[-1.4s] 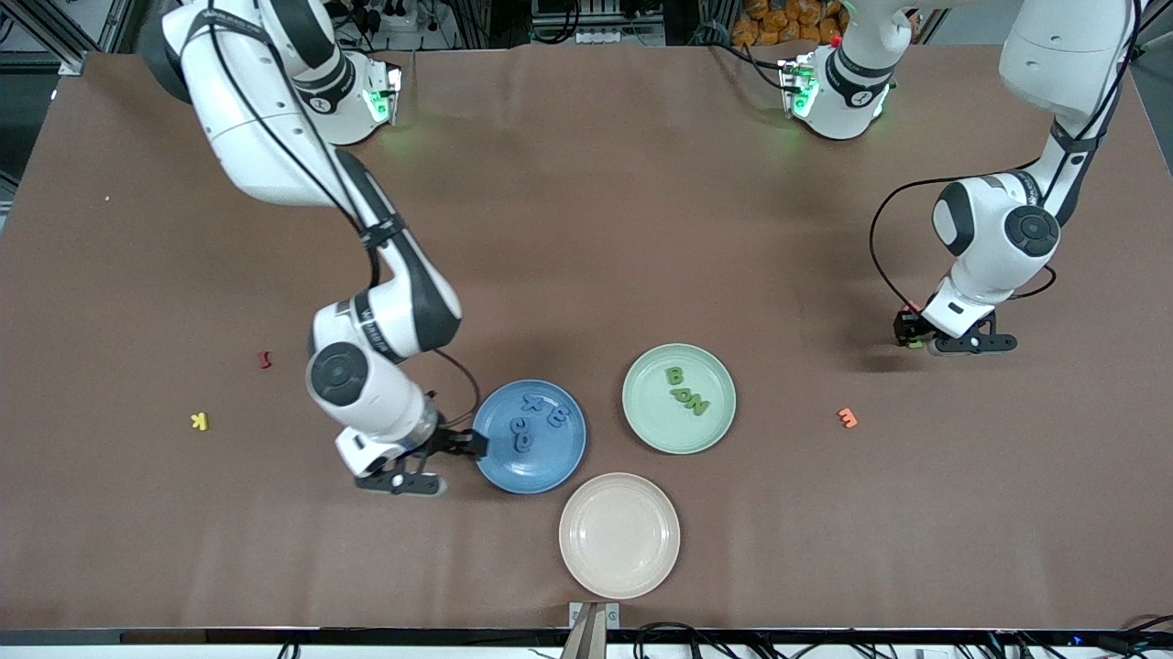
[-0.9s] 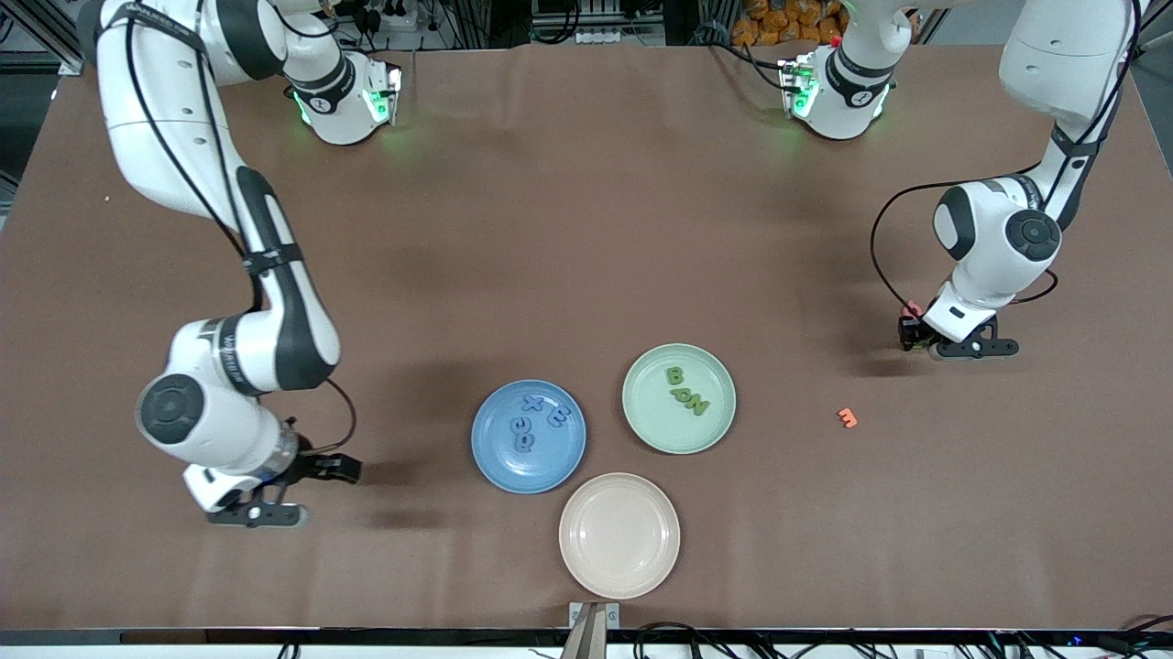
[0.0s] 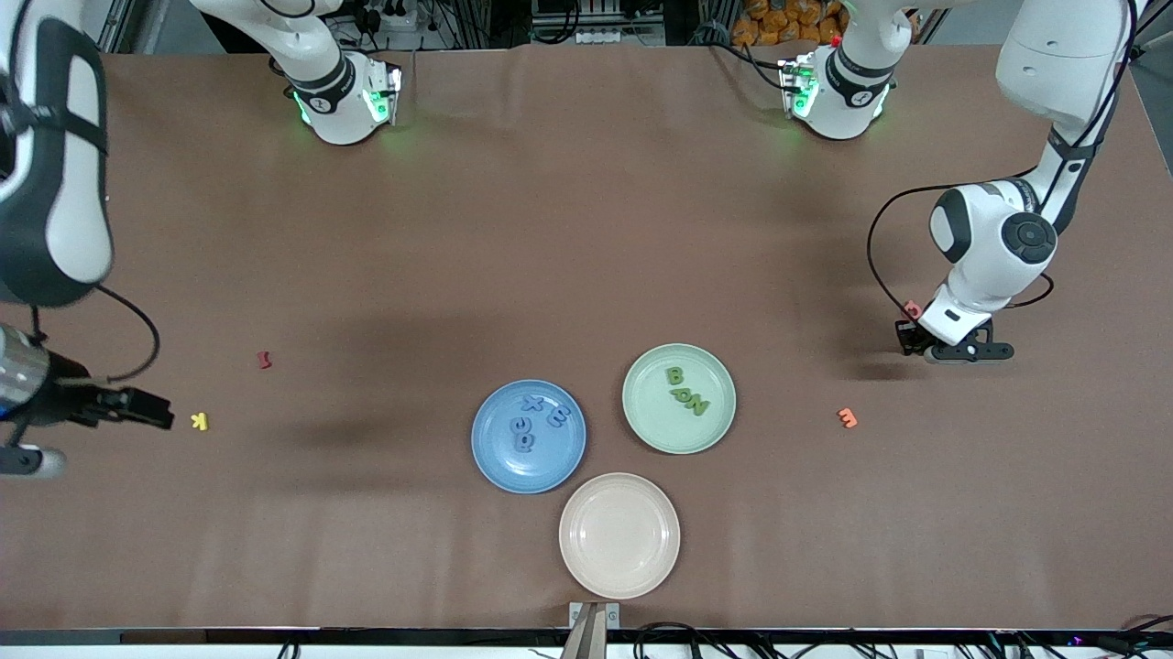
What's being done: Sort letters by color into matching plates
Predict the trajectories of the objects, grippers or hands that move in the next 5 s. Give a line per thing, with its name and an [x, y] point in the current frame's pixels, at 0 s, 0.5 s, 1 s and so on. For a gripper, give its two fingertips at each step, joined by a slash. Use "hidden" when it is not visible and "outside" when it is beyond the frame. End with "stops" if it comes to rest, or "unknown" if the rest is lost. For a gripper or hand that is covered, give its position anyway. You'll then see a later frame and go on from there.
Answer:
robot's left gripper: [908, 352]/[921, 351] [878, 360]/[890, 360] [836, 376]/[849, 376] [771, 378]/[784, 378] [702, 384]/[716, 385] [684, 389]/[711, 391] [720, 382]/[770, 383] [800, 364]/[858, 364] [867, 333]/[931, 329] [942, 316]/[1011, 311] [1025, 294]/[1102, 290]
robot's right gripper: [104, 422]/[170, 424] [46, 315]/[123, 317] [46, 251]/[125, 252] [73, 262]/[148, 267] [71, 264]/[146, 270] [63, 264]/[138, 271] stops

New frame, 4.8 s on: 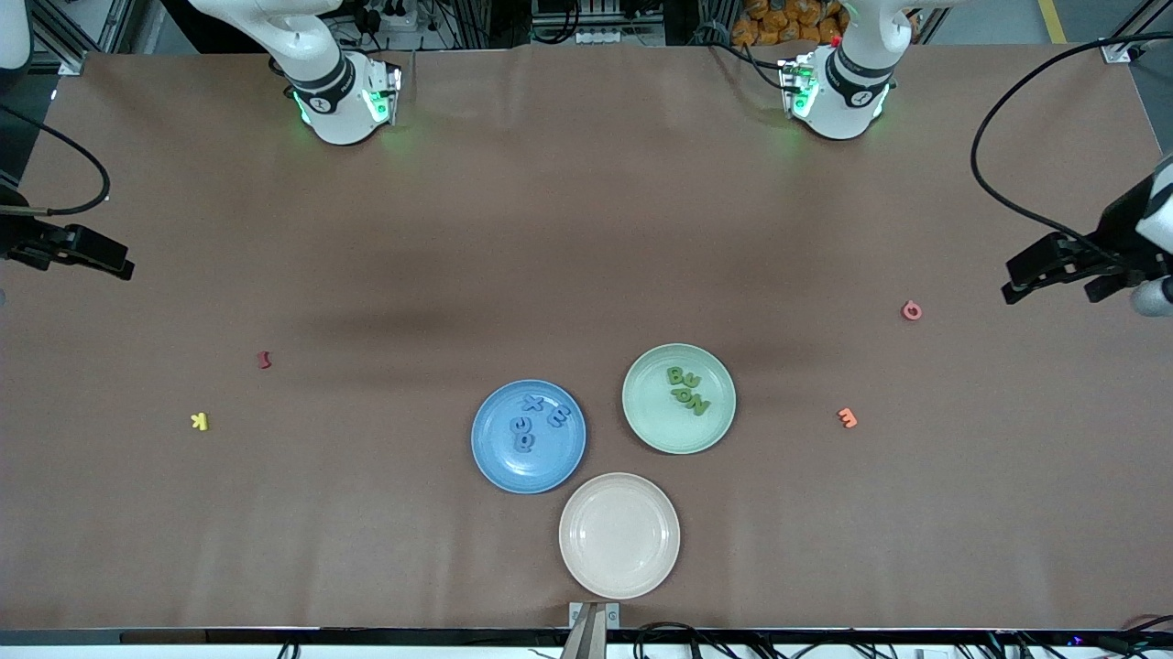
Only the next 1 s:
robot's left gripper: [1005, 299]/[1080, 297] [1024, 286]/[1103, 282] [1019, 275]/[1098, 272]

